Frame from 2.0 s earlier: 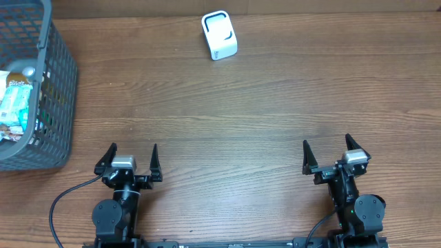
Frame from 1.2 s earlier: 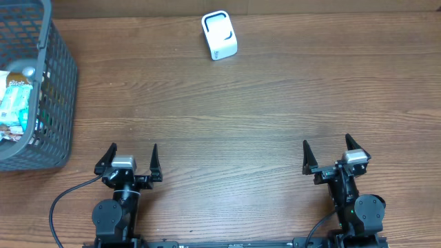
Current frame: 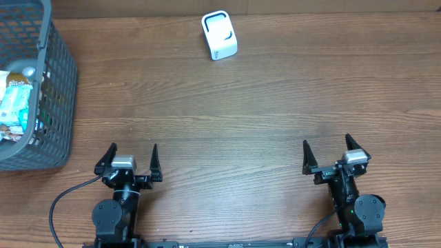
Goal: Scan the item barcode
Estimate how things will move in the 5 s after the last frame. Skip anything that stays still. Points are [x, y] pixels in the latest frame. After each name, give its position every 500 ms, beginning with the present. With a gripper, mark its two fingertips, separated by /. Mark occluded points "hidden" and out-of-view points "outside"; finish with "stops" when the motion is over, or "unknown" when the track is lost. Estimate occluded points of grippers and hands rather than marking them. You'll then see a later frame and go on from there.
robot's left gripper: [117, 144]/[153, 145] [117, 144]/[153, 145] [117, 144]/[153, 145] [117, 144]/[154, 145] [117, 144]/[153, 145] [117, 144]/[153, 145] [117, 144]/[154, 145] [117, 144]/[153, 145] [86, 135]/[135, 137] outside/[54, 223] outside

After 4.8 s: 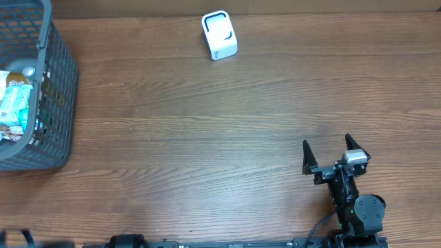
robot's left gripper: outside outside outside outside outside outside outside/[19, 97] [2, 130]/[35, 110] [3, 128]/[35, 108] [13, 124]/[41, 104] [25, 133]/[52, 114]

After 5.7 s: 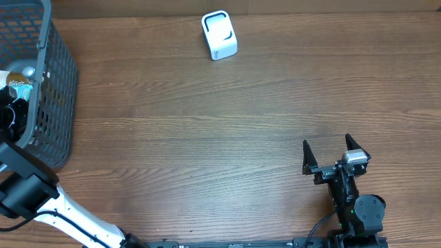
jar with green lid: hidden hidden hidden [50, 57] [151, 54] [213, 77] [232, 101] [252, 125] stops
robot's left gripper: [33, 133]/[50, 120] [15, 125]/[32, 111] outside [29, 57]/[54, 42] [142, 52]/[168, 49] [210, 77]/[233, 76] [239, 110]/[260, 108] [243, 123]/[262, 119] [240, 124]/[267, 120] [229, 99]/[259, 92] [223, 66]/[236, 66]

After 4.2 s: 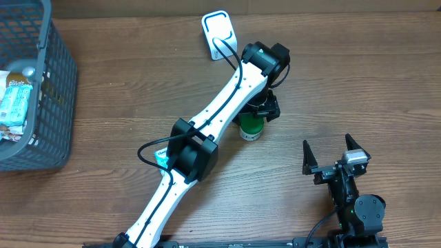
robot's left gripper: [239, 123]/[266, 119] [216, 75]/[245, 68] [223, 74]/[237, 73] [186, 95]/[204, 95] [156, 138]/[172, 135] [151, 154]/[164, 149] [161, 160]/[170, 157] [165, 161]/[171, 159] [167, 153]/[179, 149] [169, 158]/[183, 155] [166, 158]/[181, 156]

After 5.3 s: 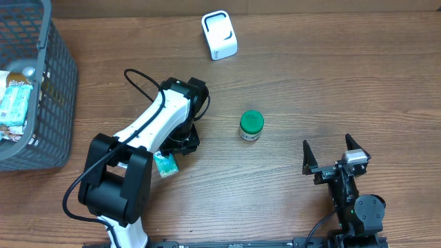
teal tissue pack: [165, 163] [165, 163] [165, 163] [165, 163] [177, 154] [202, 140] [230, 131] [234, 135] [233, 137] stops
robot's left gripper: [166, 157]/[181, 155] [165, 163]/[180, 160] [165, 162]/[178, 160] [164, 165]/[177, 162] [168, 165]/[169, 165] [205, 130]/[205, 130] [230, 136]/[230, 136] [234, 139]/[235, 139] [233, 139]/[233, 139] [231, 143]/[236, 142] [227, 140]/[232, 139]

